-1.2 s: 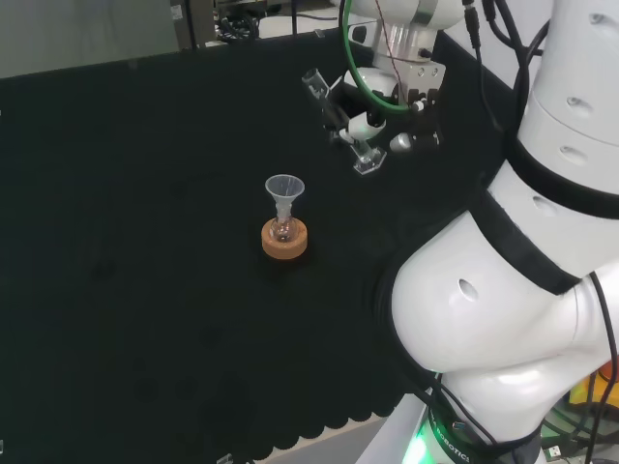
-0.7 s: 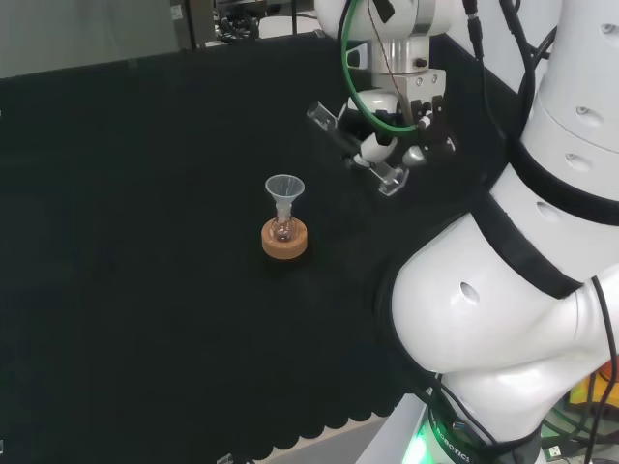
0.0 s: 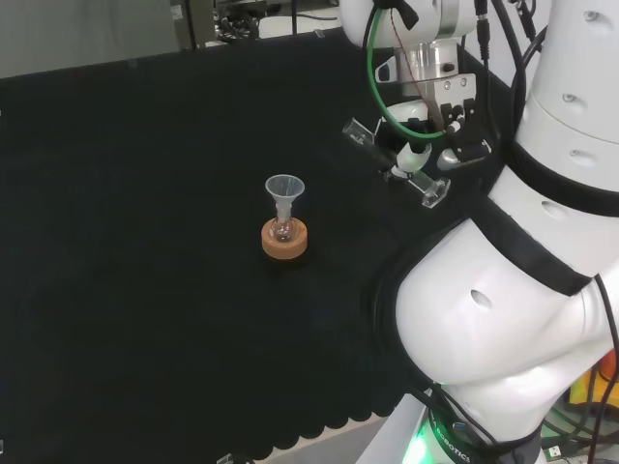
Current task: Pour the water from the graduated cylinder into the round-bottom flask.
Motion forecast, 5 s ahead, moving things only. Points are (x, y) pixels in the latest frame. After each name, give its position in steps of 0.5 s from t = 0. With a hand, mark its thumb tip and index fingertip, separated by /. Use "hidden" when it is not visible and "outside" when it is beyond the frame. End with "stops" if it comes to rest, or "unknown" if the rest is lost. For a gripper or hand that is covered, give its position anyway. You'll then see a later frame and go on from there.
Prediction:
clear graduated cylinder: (394, 160) (380, 171) (366, 181) (361, 183) (357, 184) (356, 184) (355, 184) (355, 183) (354, 182) (355, 178) (355, 177)
five-fingered robot hand: (388, 178)/(380, 152) (379, 188)/(366, 162) (369, 199)/(351, 172) (365, 201)/(345, 175) (361, 201)/(340, 176) (361, 200)/(338, 176) (362, 199)/(337, 176) (361, 198)/(336, 175) (360, 197)/(334, 174) stops

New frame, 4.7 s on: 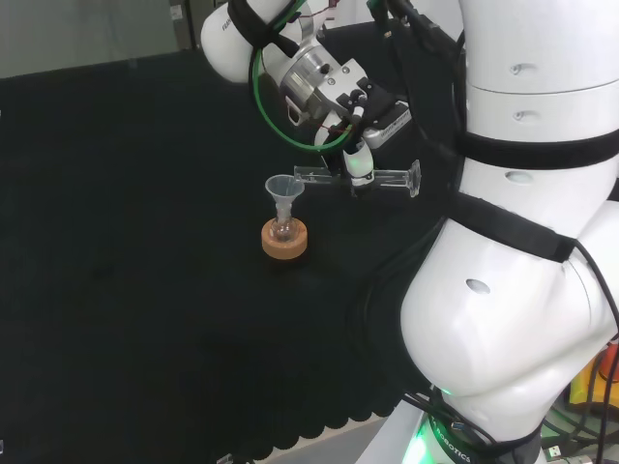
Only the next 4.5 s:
clear graduated cylinder: (357, 177) (353, 177) (347, 176) (347, 174) (349, 171) (352, 169) (354, 168) (352, 168) (351, 163) (358, 151)
five-fingered robot hand: (364, 192)/(337, 170) (360, 192)/(333, 170) (353, 192)/(326, 169) (354, 189)/(326, 168) (356, 187)/(328, 166) (358, 184)/(329, 164) (360, 183)/(331, 163) (359, 184)/(331, 162) (357, 180)/(332, 157) (361, 169)/(342, 144)

